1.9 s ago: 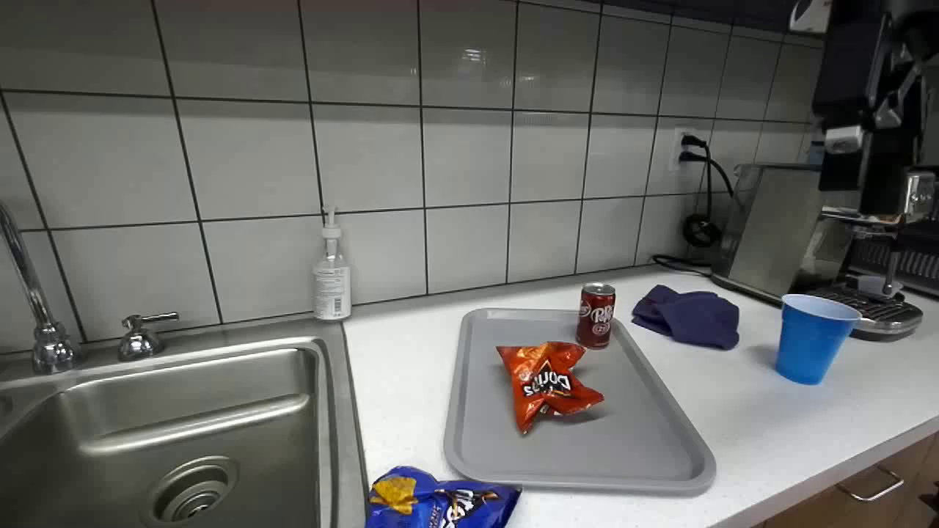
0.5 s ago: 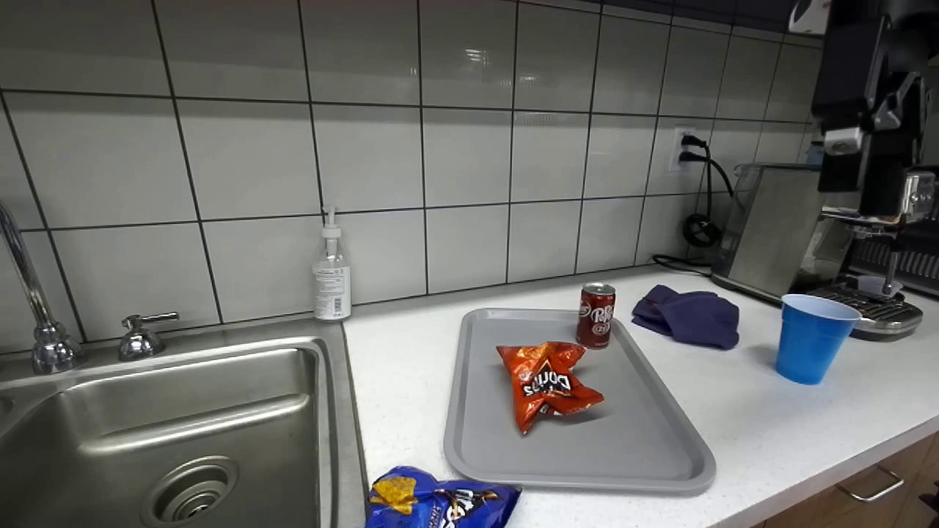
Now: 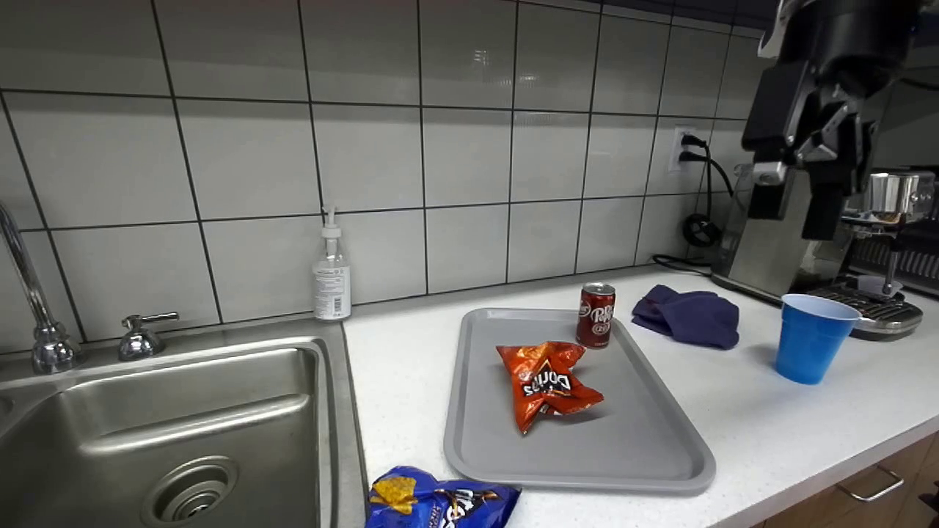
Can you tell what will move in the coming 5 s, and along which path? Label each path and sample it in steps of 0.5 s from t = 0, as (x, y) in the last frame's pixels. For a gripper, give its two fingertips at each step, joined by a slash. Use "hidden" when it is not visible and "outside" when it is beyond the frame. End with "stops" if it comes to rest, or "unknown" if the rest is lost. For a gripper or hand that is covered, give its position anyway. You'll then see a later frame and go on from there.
gripper: (812, 239)/(770, 222) (729, 275)/(674, 264) (688, 302)/(622, 289) (681, 309)/(615, 297) (681, 312)/(615, 301) (664, 326)/(601, 317) (625, 344)/(564, 338) (594, 352)/(534, 346) (580, 354)/(525, 350) (560, 361)/(539, 360) (550, 361)/(549, 361)

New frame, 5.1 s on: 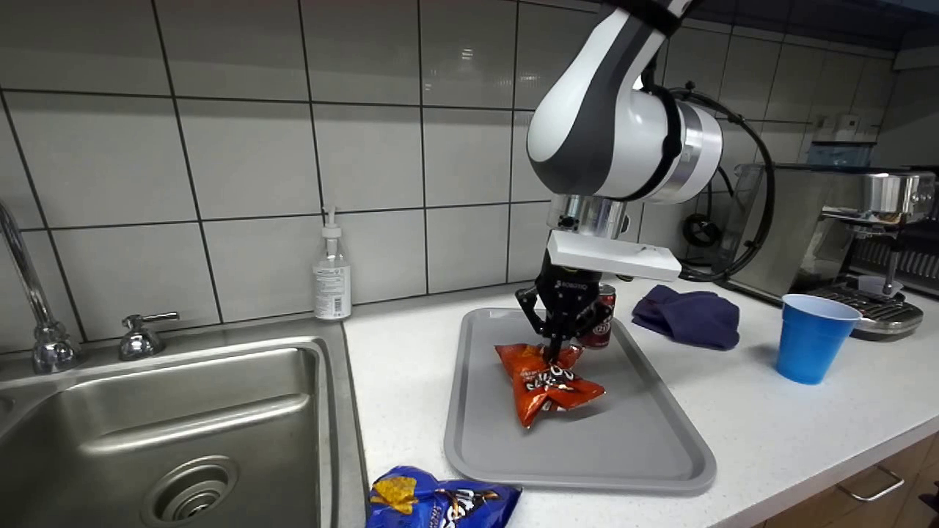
red Doritos chip bag: (546, 380) (541, 373) (530, 362) (511, 348) (474, 336) (437, 325) (417, 337) (409, 354) (413, 364) (417, 371) (417, 371)
gripper: (550, 361)/(549, 361) (545, 355)/(545, 355) (536, 343)/(535, 343) (517, 331)/(517, 331) (486, 314)/(485, 314) (443, 306)/(443, 306) (421, 321)/(420, 321) (413, 336)/(413, 336) (418, 344)/(417, 344) (435, 347)/(408, 345) (473, 324)/(411, 322)

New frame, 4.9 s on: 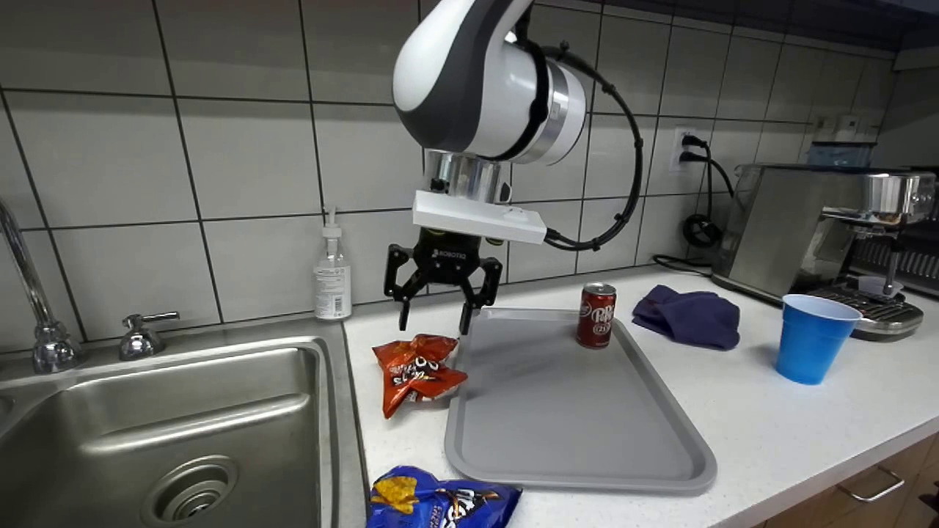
gripper: (459, 332)/(405, 329) (505, 322)/(440, 319) (508, 322)/(442, 320) (520, 309)/(458, 305) (562, 293)/(505, 287) (592, 286)/(538, 279) (617, 285)/(563, 279) (629, 294)/(576, 289) (627, 298)/(574, 292) (625, 300)/(573, 293) (613, 302)/(579, 298)

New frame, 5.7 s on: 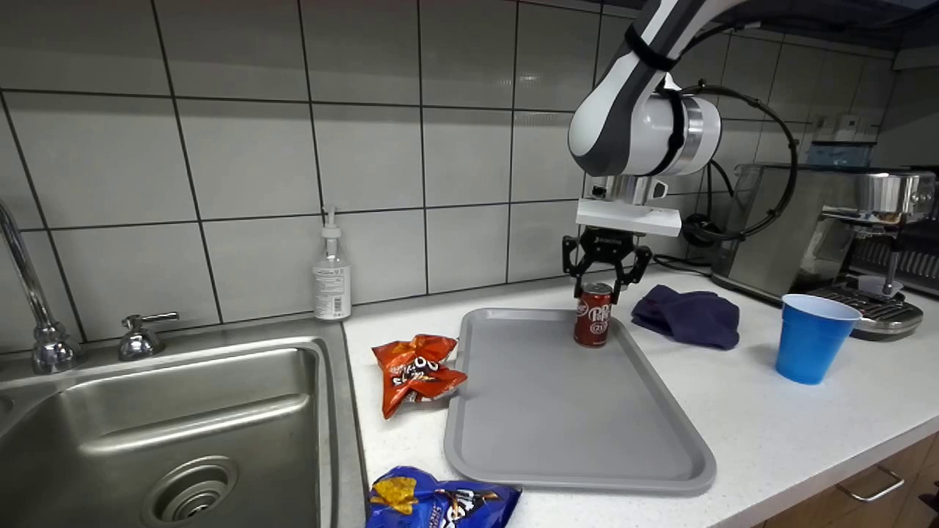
Dr Pepper soda can: (593, 314) (591, 309) (595, 305) (607, 306) (627, 310) (659, 320) (687, 331) (698, 342) (702, 350) stops
gripper: (612, 301)/(578, 297) (611, 295)/(577, 290) (611, 291)/(578, 287) (625, 291)/(591, 287) (645, 292)/(609, 287) (683, 305)/(644, 300) (713, 317)/(672, 312) (722, 328)/(680, 324) (726, 333)/(684, 329) (737, 333)/(679, 328) (738, 329)/(673, 323)

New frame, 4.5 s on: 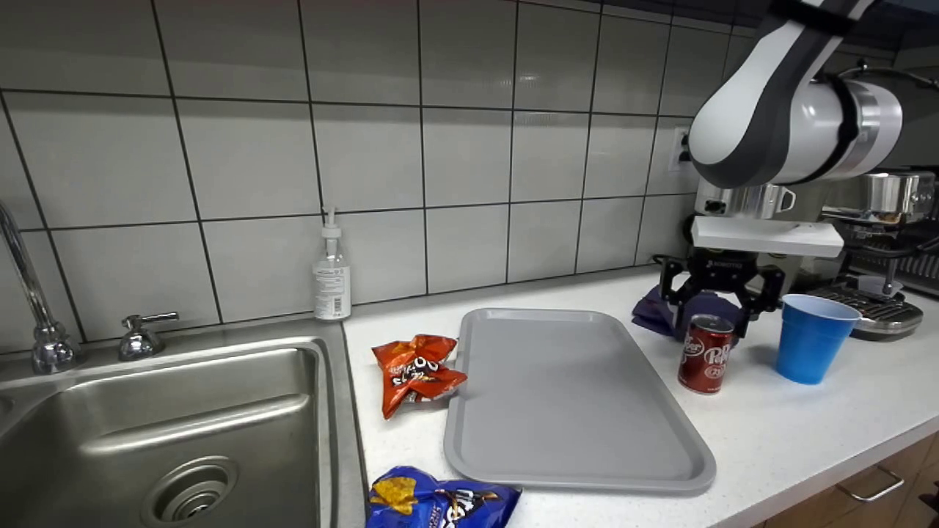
gripper: (736, 334)/(680, 328) (739, 330)/(674, 324) (727, 311)/(664, 304) (715, 301)/(655, 292) (715, 301)/(654, 292) (715, 302)/(654, 292) (706, 300)/(648, 289) (699, 301)/(648, 287) (709, 306)/(661, 292) (717, 317)/(671, 303) (713, 323)/(668, 310)

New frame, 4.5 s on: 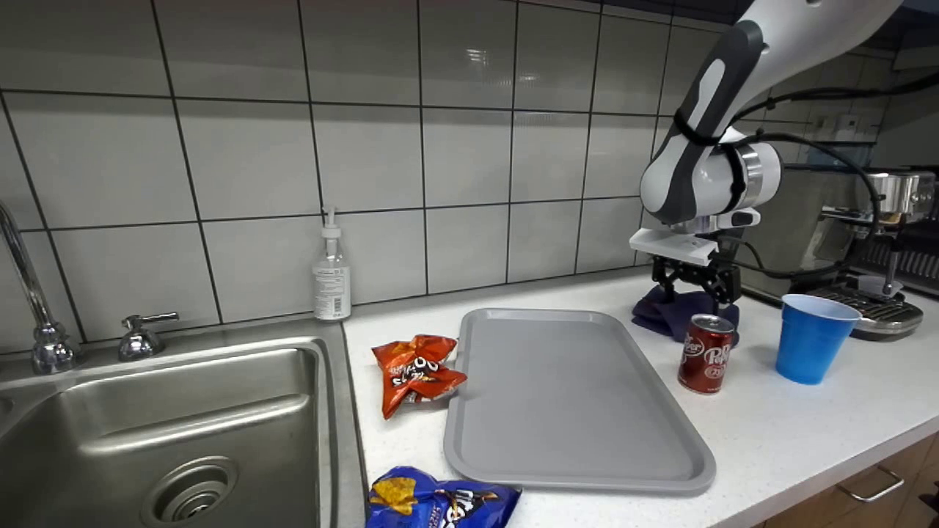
dark purple cloth: (688, 315) (688, 315) (688, 315) (688, 313) (688, 310) (687, 304) (678, 294) (664, 281) (629, 274) (592, 279) (563, 288)
gripper: (717, 317)/(671, 304) (713, 324)/(668, 311) (712, 328)/(669, 315) (699, 325)/(676, 318) (693, 322)/(686, 320) (693, 313)/(686, 311) (684, 292)/(677, 290) (667, 279)/(660, 278) (632, 271)/(625, 269) (597, 275)/(590, 273) (570, 280)/(562, 279)

